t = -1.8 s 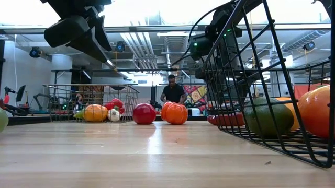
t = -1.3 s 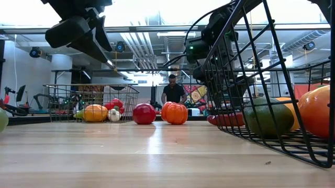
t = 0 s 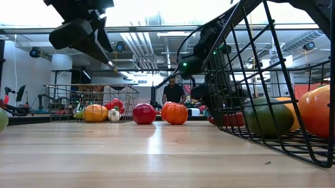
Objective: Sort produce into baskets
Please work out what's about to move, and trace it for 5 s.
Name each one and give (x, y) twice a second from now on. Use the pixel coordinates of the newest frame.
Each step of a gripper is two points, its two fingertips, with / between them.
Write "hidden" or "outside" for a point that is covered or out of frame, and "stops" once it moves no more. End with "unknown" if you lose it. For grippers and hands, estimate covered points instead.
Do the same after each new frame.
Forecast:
red chili pepper: (228, 120) (230, 119) (218, 93) (196, 49) (181, 21) (175, 15) (174, 7) (175, 8) stops
robot's left gripper: (111, 51)/(107, 62) (112, 50)/(108, 61) (118, 52)/(114, 62) (132, 25)/(128, 17) (143, 7)/outside outside outside (168, 4)/outside (169, 8)/outside (161, 6)/outside (170, 6)/outside
robot's right gripper: (221, 129)/(235, 128) (224, 129)/(234, 128) (226, 114)/(231, 113) (193, 53)/(197, 57) (169, 3)/(171, 11) outside/(170, 0) outside outside outside stops

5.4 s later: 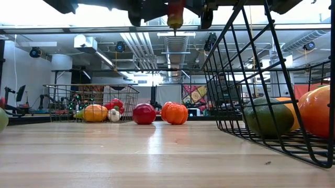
red chili pepper: (176, 10) (177, 11) (165, 13) (132, 18) (114, 41) (96, 64) (82, 84) (84, 87) (84, 91) (81, 97) (79, 104)
robot's left gripper: (175, 8)/outside (177, 6)/(179, 0) (172, 10)/(175, 5) (129, 22)/(134, 21) (97, 51)/(103, 52) (79, 73)/(84, 76) (80, 81)/(82, 85) (82, 84)/(80, 87) (82, 88)/(79, 89) (79, 89)/(77, 91) (81, 89)/(77, 92)
robot's right gripper: outside outside outside outside/(177, 7) outside/(177, 9) outside/(177, 13) outside/(177, 14) outside/(178, 17) (174, 2)/(178, 19) stops

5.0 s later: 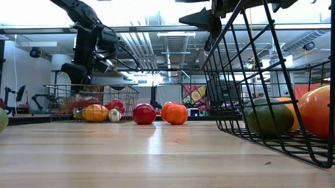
red chili pepper: (79, 104) (79, 116) stops
red bell pepper: (114, 107) (121, 111) stops
robot's left gripper: (81, 89)/(77, 92) (82, 89)/(78, 92) (90, 76)/(89, 78) (102, 50)/(103, 49) (87, 44)/(83, 39) (19, 46)/(14, 36) outside outside outside outside outside
robot's right gripper: (174, 3)/(178, 20) (174, 3)/(178, 20) (174, 3)/(178, 20) (174, 4)/(178, 19) outside/(176, 12) (174, 3)/(178, 18) (177, 11)/(180, 24) (178, 7)/(179, 21) stops

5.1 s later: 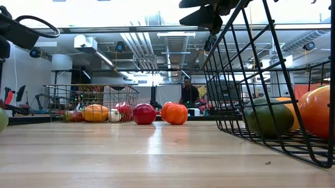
dark red apple: (1, 106) (2, 106) (3, 105) (36, 70) hidden hidden hidden hidden hidden hidden hidden
robot's left gripper: outside outside outside (12, 74)/(20, 75) outside outside outside outside outside outside outside
robot's right gripper: (178, 7)/(179, 21) (178, 8)/(179, 21) (178, 8)/(179, 21) (178, 8)/(180, 22) outside/(180, 10) outside outside outside outside outside outside

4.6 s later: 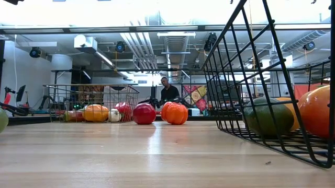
dark red apple: hidden hidden hidden hidden (254, 40) (256, 63) (248, 69) (239, 73) (240, 73) (238, 73) (237, 73)
robot's left gripper: outside outside outside outside outside outside outside outside (132, 2)/outside stops
robot's right gripper: outside outside outside outside (247, 25)/(245, 43) (249, 66)/(243, 70) (249, 67)/(242, 70) (245, 67)/(240, 70) (245, 67)/(241, 71) (237, 66)/(237, 70) (241, 66)/(239, 70)

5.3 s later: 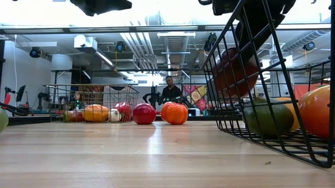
dark red apple: (236, 73) (234, 72) (242, 87) (254, 110) stops
pale green fruit: (2, 120) (2, 120) (2, 120) (2, 120) (2, 120) (2, 120) (2, 120) (2, 120) (20, 98) (65, 44) (101, 1)
green avocado: (269, 118) (269, 118) (280, 118) (298, 118) stops
robot's left gripper: (131, 5)/outside (131, 5)/outside (131, 6)/outside (131, 6)/outside (99, 37)/(81, 25) (9, 73)/outside outside outside outside (44, 86)/(35, 84) outside
robot's right gripper: (239, 66)/(238, 70) (237, 65)/(236, 70) (239, 65)/(238, 72) (234, 51)/(233, 61) (221, 32)/(219, 48) (221, 31)/(219, 48) (223, 31)/(219, 47) (223, 31)/(219, 47) (228, 28)/(220, 45) (211, 8)/(204, 28) outside

